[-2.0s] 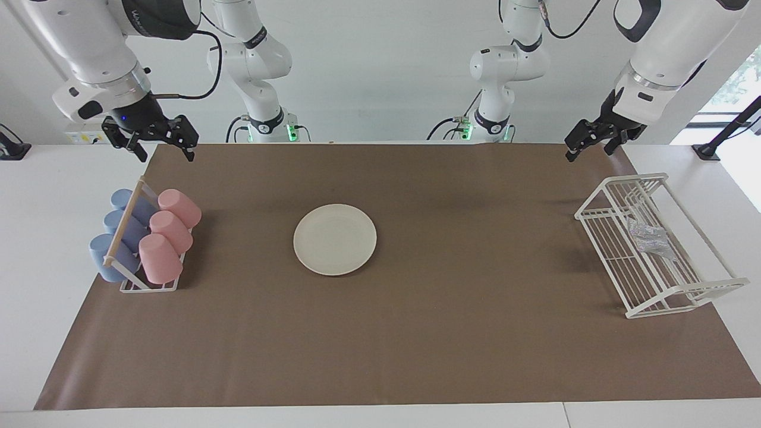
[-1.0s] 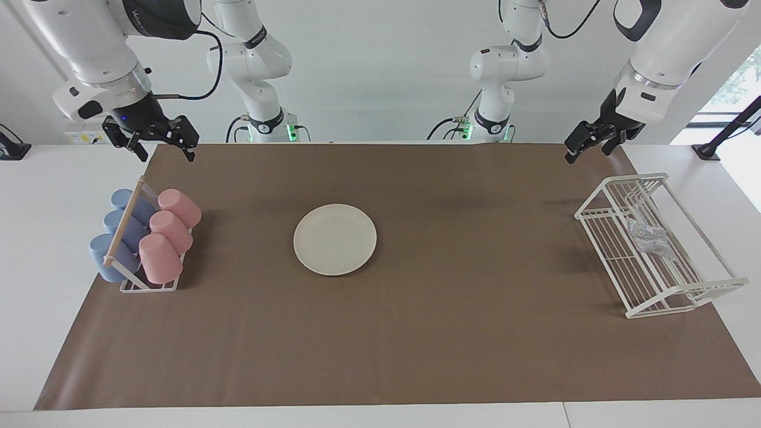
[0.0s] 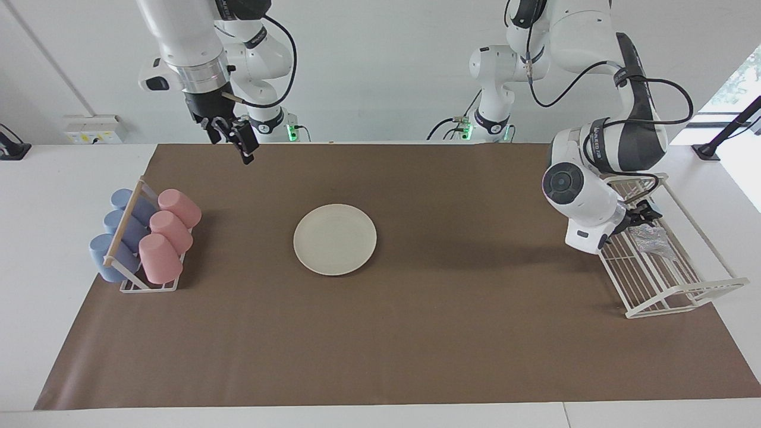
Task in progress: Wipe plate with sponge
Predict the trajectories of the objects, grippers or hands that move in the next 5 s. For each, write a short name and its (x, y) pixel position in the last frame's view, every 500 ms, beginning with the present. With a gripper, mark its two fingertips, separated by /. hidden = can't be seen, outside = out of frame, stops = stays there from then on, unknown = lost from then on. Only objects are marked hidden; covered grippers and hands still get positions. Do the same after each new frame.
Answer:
silver mesh sponge: (650, 239) (650, 239) (654, 240) (657, 240) (634, 221) (544, 190) (484, 174) (442, 164) (419, 162) stops
robot's left gripper: (610, 239)/(650, 222) (617, 241)/(655, 224) (638, 234)/(643, 232) (643, 231)/(645, 230) (596, 202)/(598, 202) (551, 181)/(552, 181) (492, 161)/(492, 162) (448, 148)/(448, 150) (428, 149)/(428, 151) stops
robot's right gripper: (215, 143)/(245, 162) (255, 136)/(277, 158) (260, 138)/(279, 162) (263, 137)/(278, 162) (282, 134)/(294, 160) (342, 131)/(354, 158) (354, 138)/(368, 163) (376, 152)/(390, 174) (386, 141)/(397, 166) (390, 137)/(402, 162) (398, 149)/(410, 174)

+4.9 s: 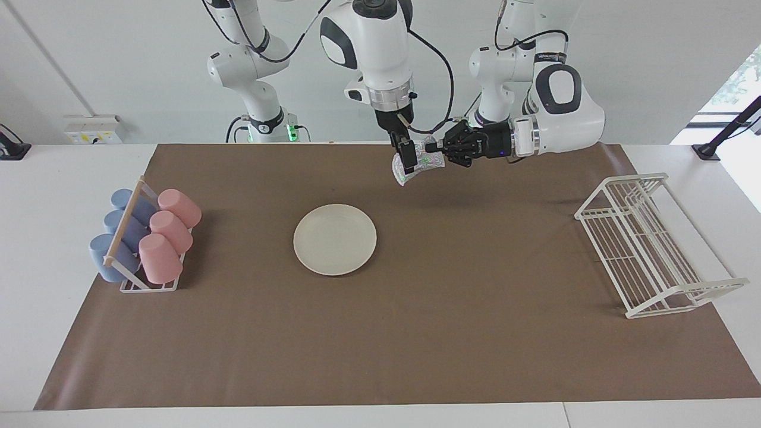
silver mesh sponge: (419, 162) (418, 163) (417, 163) (416, 163) (416, 162) (385, 199) (363, 218) (359, 224) (349, 230) (331, 236) (327, 238)
robot's left gripper: (428, 149)/(428, 150) (427, 149)/(428, 150) (427, 149)/(427, 150) (427, 149)/(427, 150) (425, 136)/(429, 157) (428, 134)/(433, 160) (435, 143)/(445, 166) (466, 160)/(485, 178) (492, 175)/(519, 188) (494, 178)/(522, 189) (499, 179)/(527, 190)
robot's right gripper: (397, 149)/(409, 174) (402, 147)/(415, 172) (407, 157)/(415, 173) (412, 165)/(414, 169) (412, 166)/(413, 169) (379, 207)/(380, 209) (360, 222)/(361, 224) (354, 230)/(355, 232) (341, 234)/(342, 236) (315, 244)/(316, 246) (339, 235)/(341, 237)

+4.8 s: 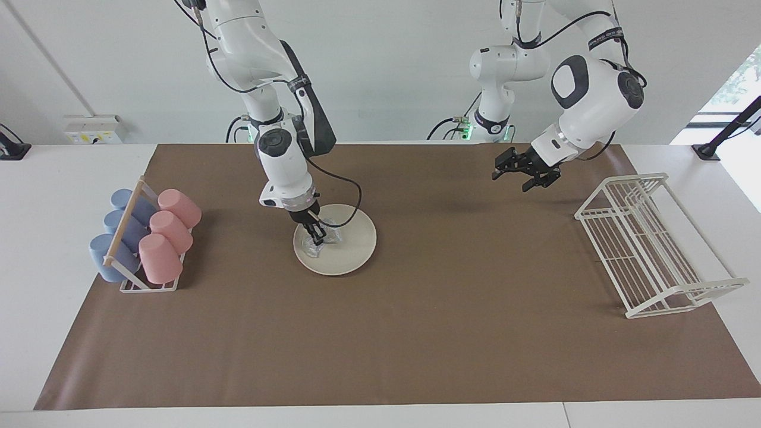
silver mesh sponge: (320, 240) (337, 235) (346, 233) (323, 241) (360, 229) (367, 224) (381, 182) (377, 157) (386, 159) stops
robot's left gripper: (495, 179)/(523, 189) (503, 180)/(531, 190) (503, 180)/(531, 190) (495, 178)/(518, 188) (488, 174)/(507, 186) (487, 174)/(507, 186) (479, 164)/(492, 178) (469, 149)/(470, 168) (421, 140)/(424, 161) (408, 139)/(412, 159) (398, 150)/(399, 152)
robot's right gripper: (322, 241)/(323, 243) (356, 229)/(358, 231) (330, 242)/(331, 244) (317, 245)/(319, 247) (360, 232)/(361, 234) (365, 224)/(366, 226) (377, 185)/(379, 187) (373, 163)/(374, 166) (386, 164)/(387, 166) stops

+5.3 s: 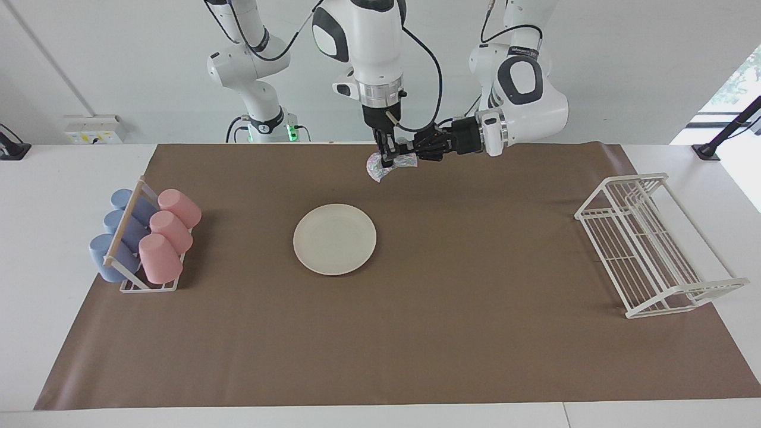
silver mesh sponge: (391, 162) (393, 163) (408, 173) (453, 184) (514, 188) (593, 190) (648, 209) (664, 230) (658, 235) stops
robot's left gripper: (398, 151)/(399, 152) (399, 152)/(399, 153) (412, 164)/(413, 165) (450, 177)/(451, 177) (514, 179)/(516, 179) (587, 174)/(589, 173) (632, 206)/(634, 205) (652, 225)/(654, 224) (641, 230)/(643, 229) (627, 240)/(649, 227) (614, 245)/(648, 222)
robot's right gripper: (386, 165)/(388, 168) (371, 161)/(378, 174) (284, 185)/(304, 198) (229, 187)/(268, 196) (222, 170)/(262, 176) (197, 169)/(239, 172) (189, 158)/(231, 161) (173, 158)/(217, 158) (151, 157)/(195, 157) (157, 165)/(200, 165) (154, 170)/(197, 169)

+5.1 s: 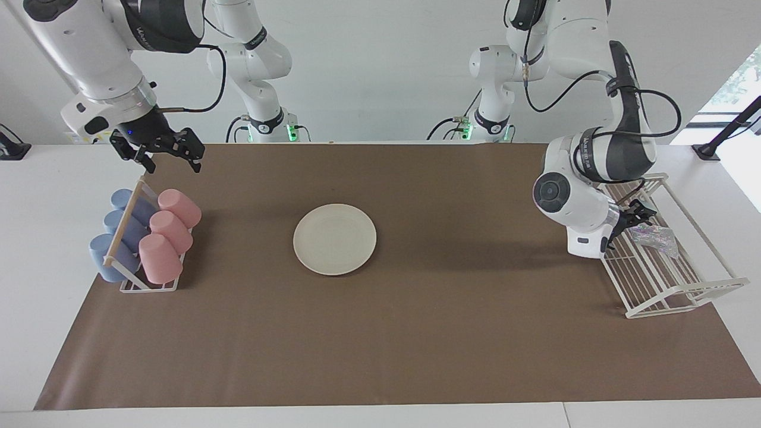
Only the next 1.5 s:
robot's left gripper: (613, 242)/(647, 218) (597, 207)/(630, 186) (573, 152)/(609, 144) (562, 154)/(597, 148)

